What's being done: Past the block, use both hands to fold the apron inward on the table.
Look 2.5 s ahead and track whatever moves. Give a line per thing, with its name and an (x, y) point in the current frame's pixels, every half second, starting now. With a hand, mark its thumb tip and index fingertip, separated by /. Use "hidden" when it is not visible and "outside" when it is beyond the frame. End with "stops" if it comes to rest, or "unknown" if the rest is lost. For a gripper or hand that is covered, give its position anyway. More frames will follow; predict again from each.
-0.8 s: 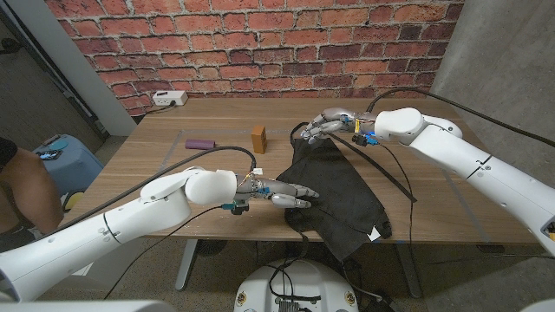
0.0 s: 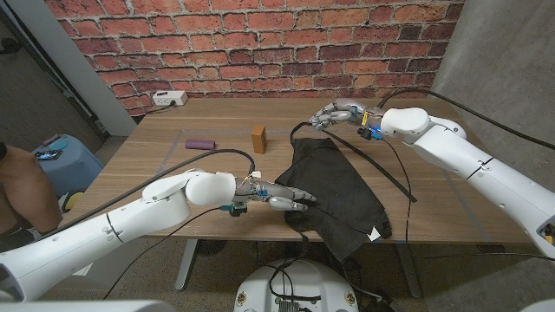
left robot hand: (307, 208)/(316, 199) (304, 207)/(314, 200) (304, 206)/(314, 198) (304, 202)/(315, 194) (304, 194)/(315, 185) (304, 186)/(316, 177)
right robot hand: (313, 124)/(310, 120) (320, 117)/(316, 113) (325, 114)/(322, 110) (329, 114)/(327, 110) (332, 117)/(331, 111) (334, 119)/(332, 114)

